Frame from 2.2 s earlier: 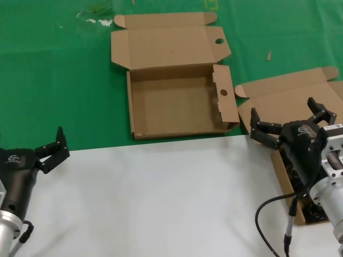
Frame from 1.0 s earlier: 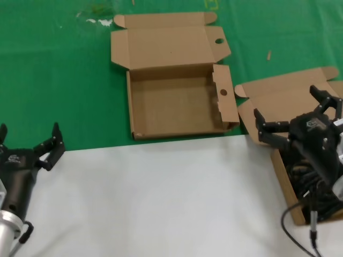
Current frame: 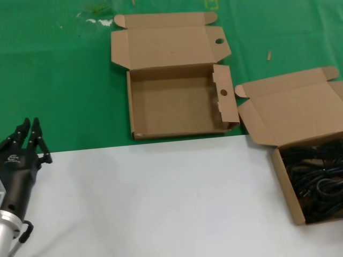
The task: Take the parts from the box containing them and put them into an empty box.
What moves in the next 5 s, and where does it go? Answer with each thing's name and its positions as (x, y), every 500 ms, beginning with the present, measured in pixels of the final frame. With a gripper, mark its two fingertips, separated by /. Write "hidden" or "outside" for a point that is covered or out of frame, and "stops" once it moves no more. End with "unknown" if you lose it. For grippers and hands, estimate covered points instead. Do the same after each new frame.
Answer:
bundled black power cord: (335, 190) (335, 190) (335, 190) (336, 186) (338, 182) (332, 162) (286, 129) (198, 92) (187, 99) (181, 111) (176, 116)
robot's right gripper: (336, 216)/(328, 156) outside/(334, 171) (338, 217)/(325, 171) (326, 204)/(319, 177) (328, 194)/(325, 182) (336, 176)/(334, 168) (265, 124)/(263, 116) (177, 95)/(176, 88) (163, 103)/(162, 96) (156, 104)/(155, 93) (156, 105)/(157, 76)

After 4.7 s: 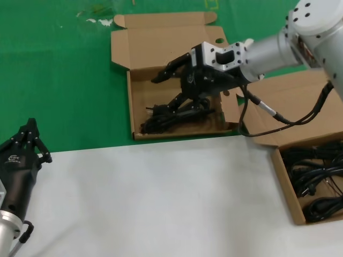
robot's left gripper: (29, 119)/(32, 119) (29, 119)/(32, 119) (27, 119)/(34, 119) (21, 120)/(39, 120) (7, 124)/(51, 123) (0, 127)/(56, 126) outside/(58, 127) stops
robot's right gripper: (157, 105)/(156, 88) (153, 114)/(159, 75) (151, 118)/(167, 67) (154, 110)/(183, 61) (169, 102)/(208, 62) (196, 100)/(243, 72) (233, 106)/(285, 90) (253, 112)/(307, 102) stops

